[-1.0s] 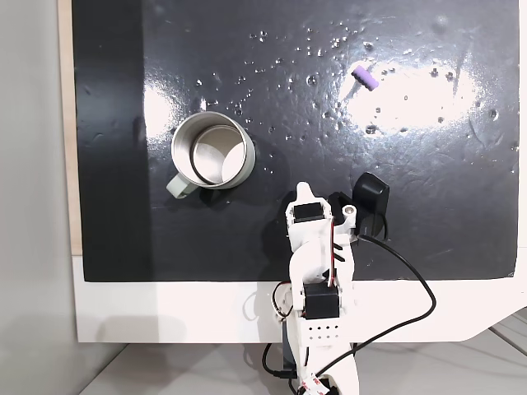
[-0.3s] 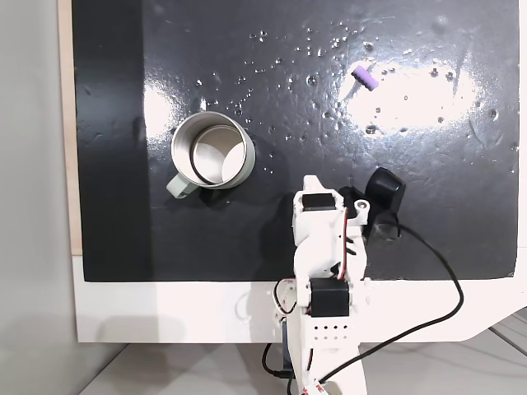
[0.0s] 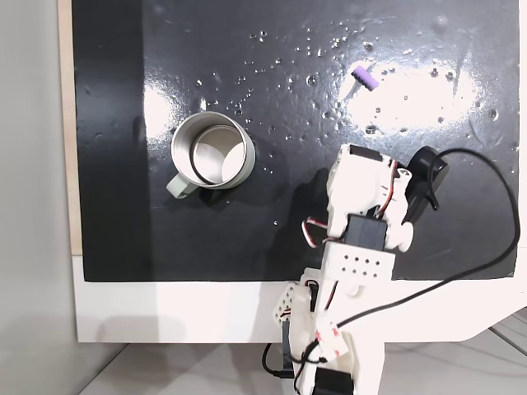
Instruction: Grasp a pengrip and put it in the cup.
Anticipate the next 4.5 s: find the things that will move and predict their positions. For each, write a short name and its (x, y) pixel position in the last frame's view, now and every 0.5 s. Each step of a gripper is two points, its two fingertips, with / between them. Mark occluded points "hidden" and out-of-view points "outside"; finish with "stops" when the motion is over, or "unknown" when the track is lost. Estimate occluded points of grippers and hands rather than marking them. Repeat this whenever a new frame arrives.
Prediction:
gripper: (351, 151)/(351, 151) (386, 118)/(386, 118) (376, 87)/(388, 64) (361, 86)/(378, 57) (360, 94)/(373, 72) (366, 94)/(366, 93) (328, 86)/(329, 84) (259, 114)/(259, 113) (216, 145)/(215, 144) (212, 149)/(200, 107)

